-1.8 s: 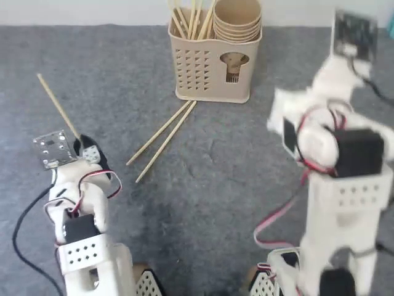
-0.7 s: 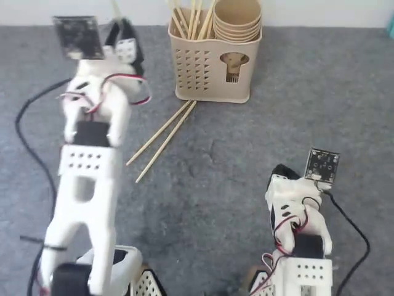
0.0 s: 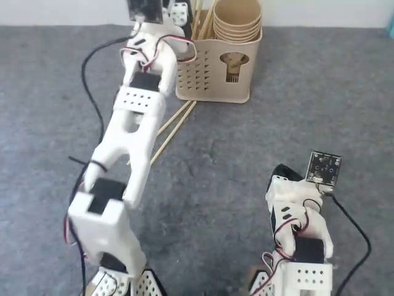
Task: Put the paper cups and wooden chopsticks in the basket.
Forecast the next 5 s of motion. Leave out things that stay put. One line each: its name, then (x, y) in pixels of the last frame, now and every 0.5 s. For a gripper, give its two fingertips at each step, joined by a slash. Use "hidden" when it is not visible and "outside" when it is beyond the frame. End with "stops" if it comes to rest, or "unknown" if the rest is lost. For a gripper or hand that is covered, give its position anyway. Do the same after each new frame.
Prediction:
wooden chopstick: (159, 133) (159, 133) (159, 133) (159, 133) (159, 133) (159, 133) (157, 132) (148, 135) (115, 127) (82, 120) (52, 121)
left gripper: (176, 0)/(182, 0) (187, 0)/(203, 0) (164, 61)/(180, 63) (141, 123)/(156, 126) (137, 144)/(151, 149) (142, 140)/(154, 146) (146, 140)/(153, 144) (136, 155)/(141, 157) (111, 161)/(116, 161) (87, 150)/(92, 148) (64, 145)/(69, 142)
right gripper: (278, 166)/(282, 164) (278, 166)/(282, 164) (278, 166)/(282, 164) (278, 166)/(282, 164) (278, 166)/(282, 164) (278, 166)/(282, 164) (273, 171)/(277, 170) (268, 175)/(272, 173) (255, 164)/(259, 161) (246, 149)/(249, 146) (223, 141)/(230, 137)

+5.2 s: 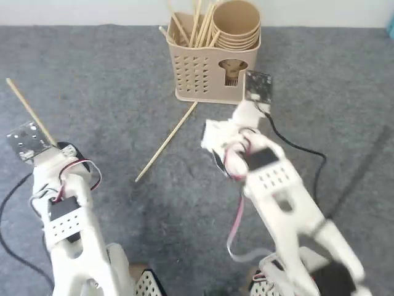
wooden chopstick: (40, 123) (35, 125) (41, 126) (42, 126) (42, 125) (43, 124) (46, 122) (47, 121) (47, 121) (75, 115) (88, 85)
wooden chopstick: (166, 142) (166, 142) (166, 142) (170, 154) (175, 168) (178, 177) hidden hidden hidden (206, 43) (206, 43)
left gripper: (55, 146)/(60, 142) (52, 147)/(57, 142) (60, 153)/(64, 149) (61, 154)/(66, 150) (61, 154)/(66, 150) (62, 153)/(67, 149) (65, 152)/(70, 148) (66, 152)/(71, 148) (66, 152)/(71, 148) (86, 147)/(91, 144) (97, 118)/(103, 115)
right gripper: (211, 139)/(219, 136) (181, 129)/(193, 126) (179, 119)/(189, 120) (177, 121)/(185, 122) (175, 125)/(182, 126) (184, 99)/(190, 99) (210, 28)/(216, 28) (210, 0)/(216, 0) (200, 0)/(211, 0) (228, 0)/(239, 0) (260, 57)/(269, 56)

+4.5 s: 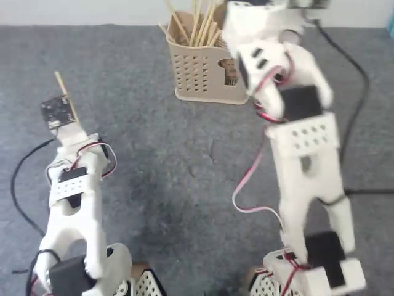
wooden chopstick: (75, 115) (88, 85) (102, 56) (113, 32) hidden hidden hidden hidden (198, 33) stops
left gripper: (86, 147)/(91, 144) (97, 118)/(103, 115) (108, 89)/(115, 86) (123, 60)/(130, 57) (150, 35)/(158, 34) (178, 10)/(185, 10) (181, 5)/(187, 5) (167, 13)/(173, 13) (140, 45)/(145, 44) (111, 101)/(115, 101) (109, 135)/(113, 135)
right gripper: (228, 0)/(239, 0) (260, 57)/(269, 56) (292, 113)/(300, 112) (316, 159)/(322, 157) (307, 160)/(312, 159) (297, 162)/(301, 160) (293, 163)/(297, 161) (292, 164)/(296, 162) (285, 175)/(290, 173) (273, 191)/(278, 189) (272, 195)/(276, 192)

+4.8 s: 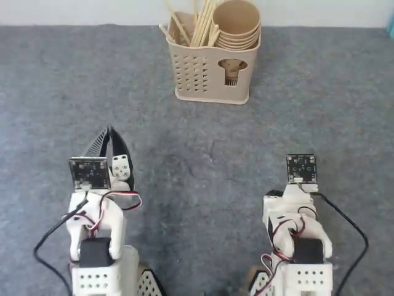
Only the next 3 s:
left gripper: (108, 126)/(111, 126) (111, 149)/(116, 149) (115, 172)/(120, 171) (120, 190)/(125, 189) stops
right gripper: (270, 192)/(274, 190) (275, 198)/(279, 196) (280, 204)/(285, 202) (284, 208)/(289, 207) (281, 207)/(286, 205) stops

